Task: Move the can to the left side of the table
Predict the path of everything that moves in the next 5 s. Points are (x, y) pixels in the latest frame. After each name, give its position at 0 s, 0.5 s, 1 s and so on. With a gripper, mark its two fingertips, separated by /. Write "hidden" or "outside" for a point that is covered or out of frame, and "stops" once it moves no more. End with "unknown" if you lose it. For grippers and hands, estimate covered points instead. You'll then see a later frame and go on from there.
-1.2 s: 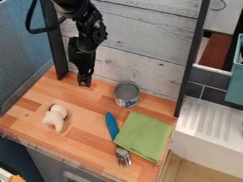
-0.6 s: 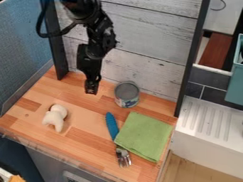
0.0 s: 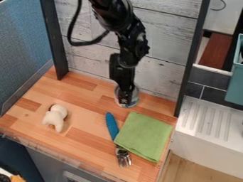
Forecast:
small tin can: (127, 95) (127, 95) (127, 95) (126, 95) (114, 95) (98, 96) (83, 95) (68, 90) (52, 90) (44, 93) (43, 94)
black robot gripper: (124, 105)/(126, 102) (135, 111)/(136, 108) (143, 116)/(145, 113) (143, 113)/(145, 110) (129, 110)/(130, 107) (111, 106)/(113, 103) (95, 102)/(97, 99) (79, 95)/(80, 92) (64, 95)/(66, 92) (57, 97)/(59, 94) (57, 91)/(58, 88)

